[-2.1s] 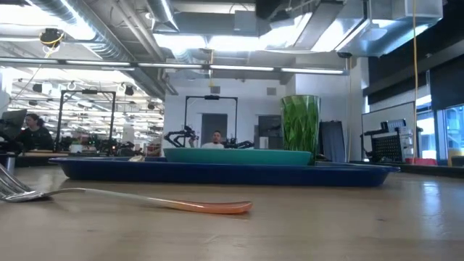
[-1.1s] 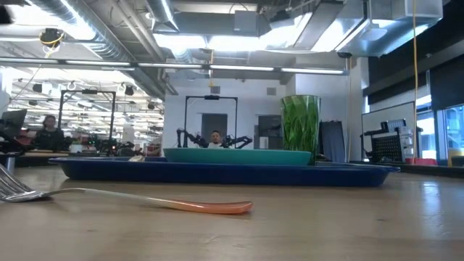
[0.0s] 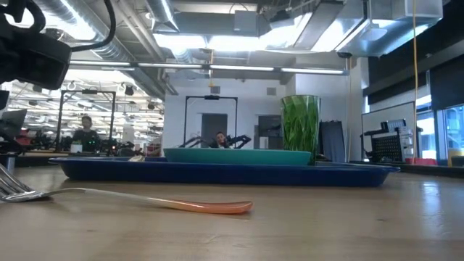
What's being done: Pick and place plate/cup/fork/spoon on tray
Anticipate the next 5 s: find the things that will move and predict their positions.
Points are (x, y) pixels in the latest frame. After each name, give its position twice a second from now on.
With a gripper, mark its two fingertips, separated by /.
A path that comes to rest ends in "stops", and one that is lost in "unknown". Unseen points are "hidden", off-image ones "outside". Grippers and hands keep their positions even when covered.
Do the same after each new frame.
metal fork with orange handle: (123, 194) (123, 194) (124, 194) (126, 194) (128, 194) (124, 196) (120, 190) (115, 149) (111, 108) (113, 101) (127, 123)
robot's left gripper: outside outside outside (0, 148)/(2, 144) outside outside outside (36, 87)/(36, 87) (85, 58)/(85, 58) (98, 69)/(98, 69) (144, 87)/(144, 87)

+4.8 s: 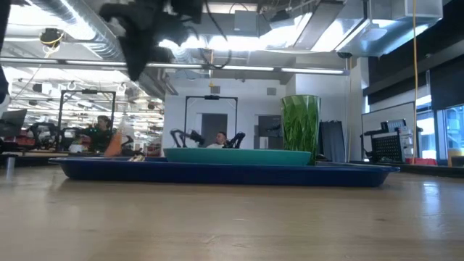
metal fork with orange handle: (123, 120) (133, 129) (148, 135) (155, 143) (156, 147) (153, 147) (153, 149) (156, 153) (159, 157) stops
robot's left gripper: (132, 80)/(132, 80) (150, 102)/(150, 102) (163, 110)/(163, 110) (163, 127)/(163, 127) (161, 133)/(161, 133) (155, 130)/(155, 130) (155, 133)/(155, 133) (156, 147)/(156, 147) (161, 149)/(161, 149) (165, 151)/(164, 151) (158, 154)/(157, 154)

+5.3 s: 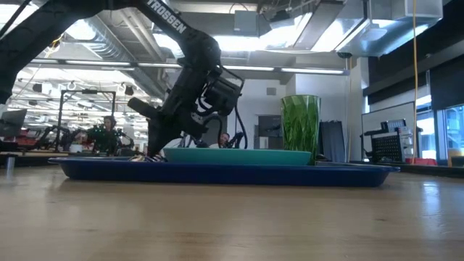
robot's left gripper: (148, 156)/(148, 156) (150, 156)/(148, 155) (146, 147)/(146, 147) (150, 149)/(147, 148) (152, 150)/(150, 150) (155, 142)/(155, 142) (187, 117)/(187, 117) (162, 149)/(162, 149) (167, 162)/(167, 162) (160, 168)/(160, 168) (147, 168)/(147, 168)

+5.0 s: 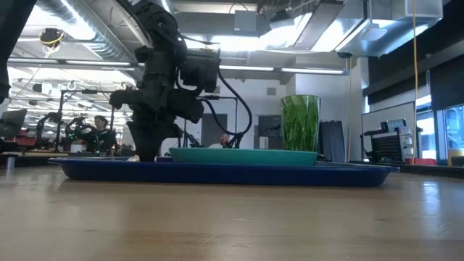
metal fork with orange handle: (148, 159) (149, 159) (149, 159) (151, 160) (152, 160) (153, 160) (153, 159) (153, 158) (156, 160) (162, 160) (164, 160)
robot's left gripper: (147, 168)/(147, 168) (141, 149)/(141, 149) (122, 168)/(122, 168) (136, 170)/(136, 170) (140, 167)/(140, 167) (143, 165)/(143, 165) (146, 165)/(146, 165) (148, 165)/(148, 165) (147, 165)/(147, 165) (153, 165)/(153, 165) (148, 112)/(148, 112)

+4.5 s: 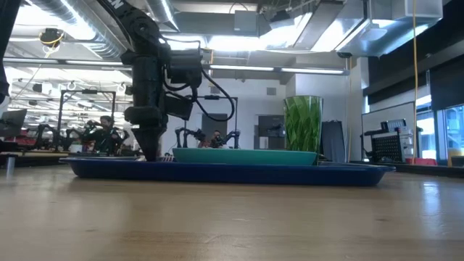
shiny metal spoon: (141, 160) (141, 160) (141, 160) (141, 160) (141, 160) (141, 160) (141, 160) (140, 160) (135, 160) (126, 161) (124, 161)
robot's left gripper: (153, 165)/(153, 165) (148, 112)/(148, 112) (118, 95)/(118, 95) (93, 139)/(93, 139) (108, 144)/(108, 144) (103, 154)/(103, 154) (95, 171)/(95, 171) (89, 173)/(89, 173) (80, 174)/(80, 174) (58, 175)/(58, 175) (50, 173)/(50, 173)
robot's right gripper: outside outside outside (334, 89)/(334, 89) (327, 114)/(327, 114) (339, 143)/(339, 143) (340, 154)/(340, 154) (337, 171)/(337, 172) (341, 179)/(341, 179) (353, 182)/(354, 182) (375, 185)/(376, 186)

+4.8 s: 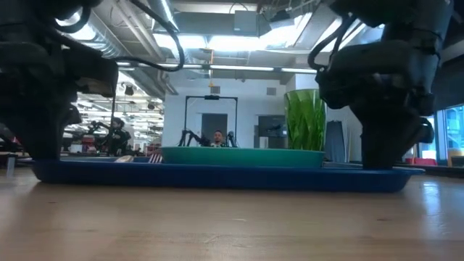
robot's left gripper: (52, 174)/(52, 174) (55, 170)/(55, 170) (81, 86)/(81, 86) outside outside outside outside outside (85, 13)/(85, 13) (91, 38)/(91, 38) (84, 35)/(84, 35)
robot's right gripper: (369, 184)/(369, 184) (373, 185)/(373, 185) (325, 96)/(326, 96) outside outside outside outside outside (395, 22)/(395, 22) (400, 37)/(399, 38) (411, 37)/(411, 37)

